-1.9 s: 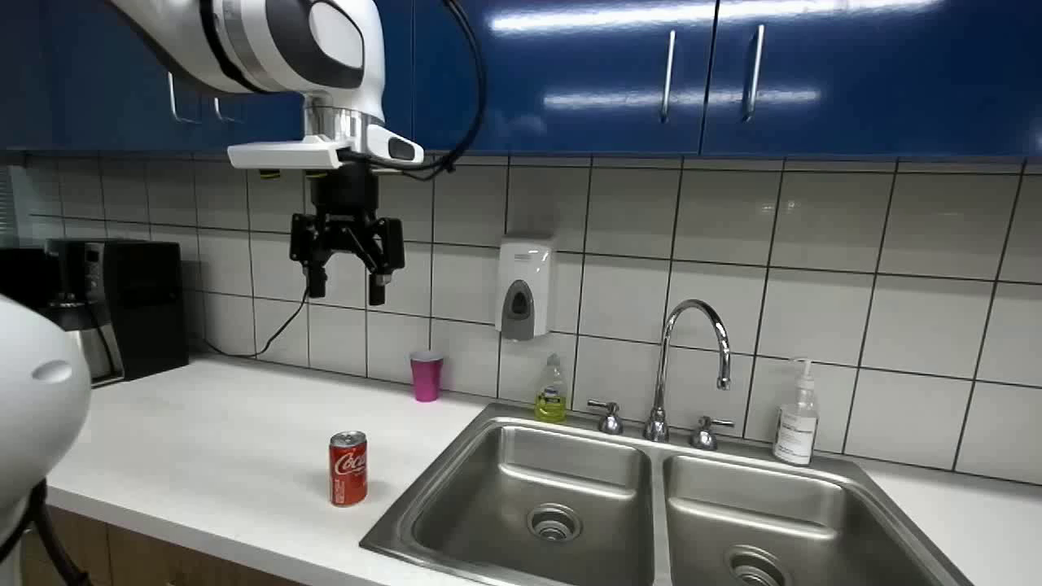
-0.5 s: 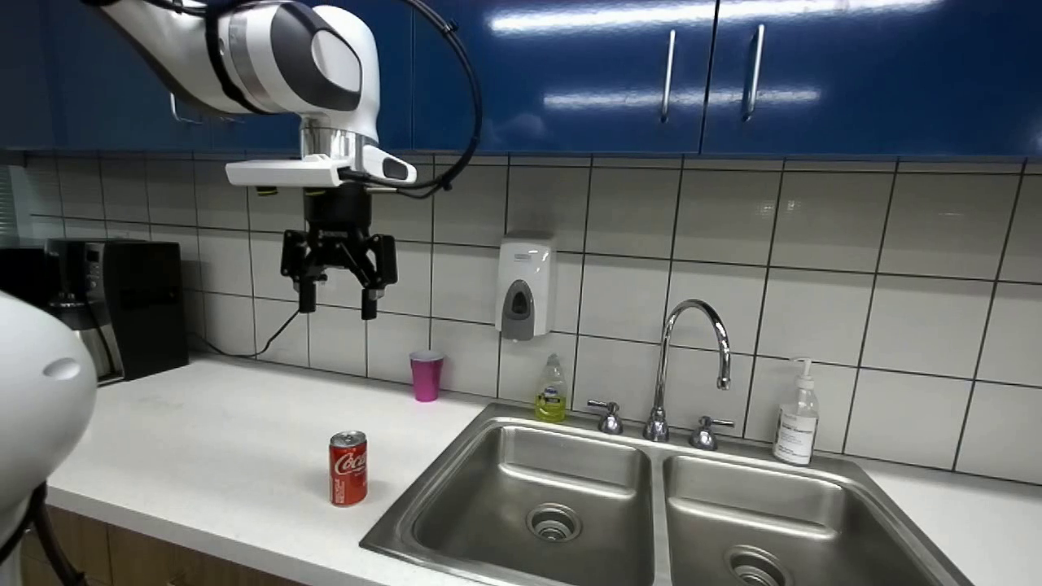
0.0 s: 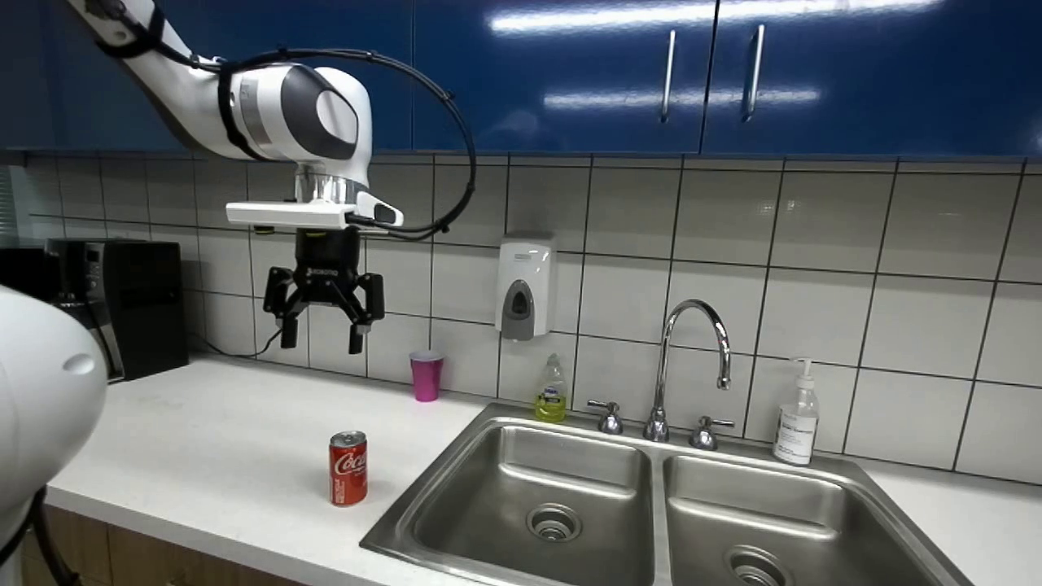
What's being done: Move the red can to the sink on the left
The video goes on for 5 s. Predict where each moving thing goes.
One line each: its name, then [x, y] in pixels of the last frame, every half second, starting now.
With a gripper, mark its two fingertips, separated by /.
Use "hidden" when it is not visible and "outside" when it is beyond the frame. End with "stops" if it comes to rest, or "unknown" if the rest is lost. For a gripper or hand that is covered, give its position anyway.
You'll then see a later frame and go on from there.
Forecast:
gripper: [355, 353]/[292, 348] [370, 396]/[309, 392] [386, 442]/[327, 438] [379, 459]/[319, 456] [367, 459]/[307, 455] [370, 458]/[311, 454] [371, 455]/[313, 452] [368, 455]/[311, 452] [370, 455]/[314, 453] [365, 458]/[327, 457] [368, 456]/[330, 455]

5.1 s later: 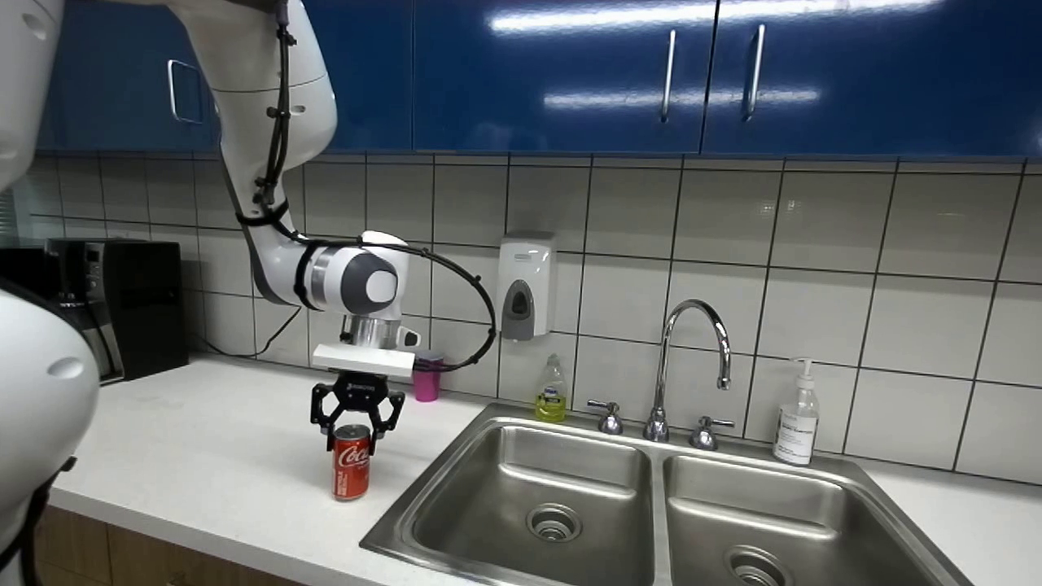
red Coca-Cola can: [352, 462] [363, 443] [414, 443] [475, 457] [523, 487] [533, 525] [526, 550] stops
gripper: [370, 452]/[332, 450] [380, 433]/[342, 431] [430, 436]/[394, 432] [492, 452]/[457, 445] [540, 483]/[506, 474] [547, 524]/[514, 513] [541, 549]/[509, 538] [549, 545]/[505, 529] [554, 493]/[509, 479] [532, 455]/[486, 444] [476, 458]/[425, 448]

